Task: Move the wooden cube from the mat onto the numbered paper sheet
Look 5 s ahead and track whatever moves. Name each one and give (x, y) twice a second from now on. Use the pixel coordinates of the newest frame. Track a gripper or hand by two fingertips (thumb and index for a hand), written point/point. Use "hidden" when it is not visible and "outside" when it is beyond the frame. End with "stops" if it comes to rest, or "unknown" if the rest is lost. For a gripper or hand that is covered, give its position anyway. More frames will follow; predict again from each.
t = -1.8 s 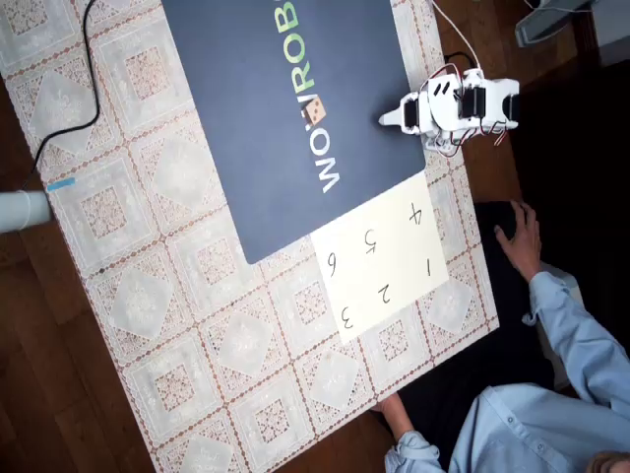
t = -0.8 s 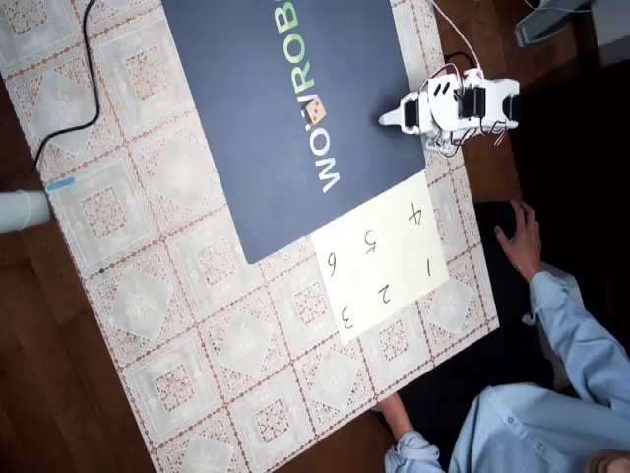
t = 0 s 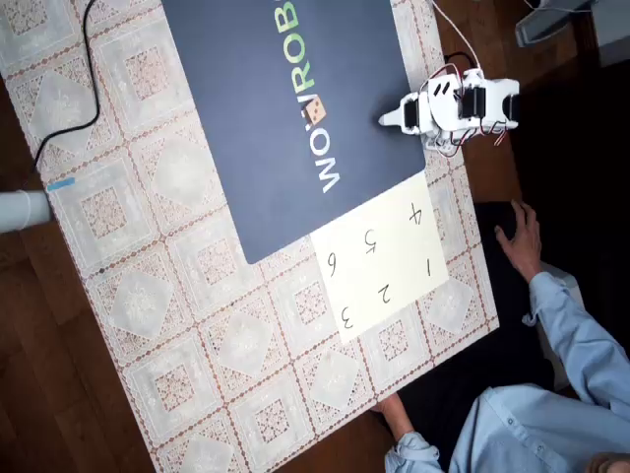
wooden cube: (314, 110) (314, 110) (314, 110) (314, 110) (314, 110) (312, 111) (313, 112) hidden hidden (357, 214) (361, 285)
gripper: (379, 120)/(379, 120) (379, 105)/(379, 105) (346, 67)/(332, 64) (321, 88)/(303, 90) (339, 124)/(320, 133) (332, 110)/(312, 117) (322, 104)/(305, 110) (322, 103)/(312, 108) (331, 112)/(323, 118) (360, 204)/(354, 213) (358, 283)/(354, 294)

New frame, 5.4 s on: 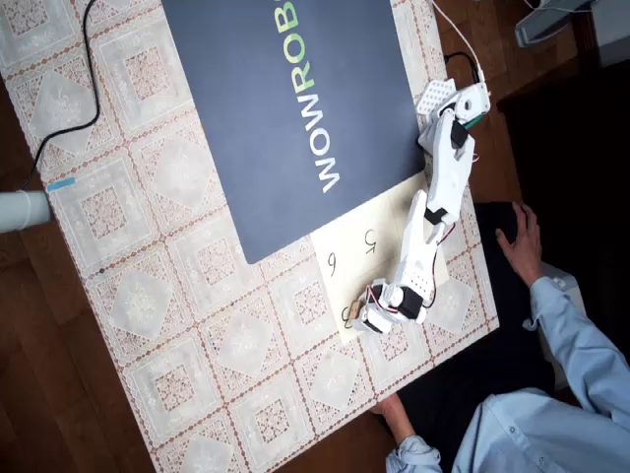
wooden cube: (357, 311) (352, 303) (347, 295) (346, 299) stops
hand on the left: (388, 373)/(364, 367) (388, 373)/(364, 367) (388, 373)/(364, 367) (388, 373)/(364, 367) (388, 373)/(364, 367) (386, 378)/(363, 373) (396, 400)/(381, 394) (388, 388)/(371, 383) (455, 422)/(437, 401) (486, 442)/(471, 414) (452, 420)/(440, 399)
gripper: (358, 306)/(354, 318) (354, 297)/(350, 308) (347, 288)/(342, 298) (346, 289)/(338, 304) (377, 258)/(376, 259) (384, 170)/(384, 170) (387, 145)/(387, 146) (381, 135)/(381, 135) stops

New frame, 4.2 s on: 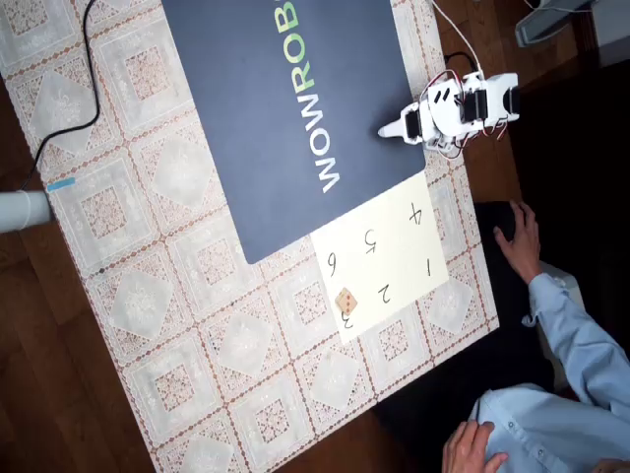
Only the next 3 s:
hand on the left: (506, 455)/(490, 423) (472, 433)/(459, 408) (439, 411)/(427, 393) (406, 388)/(396, 377) stops

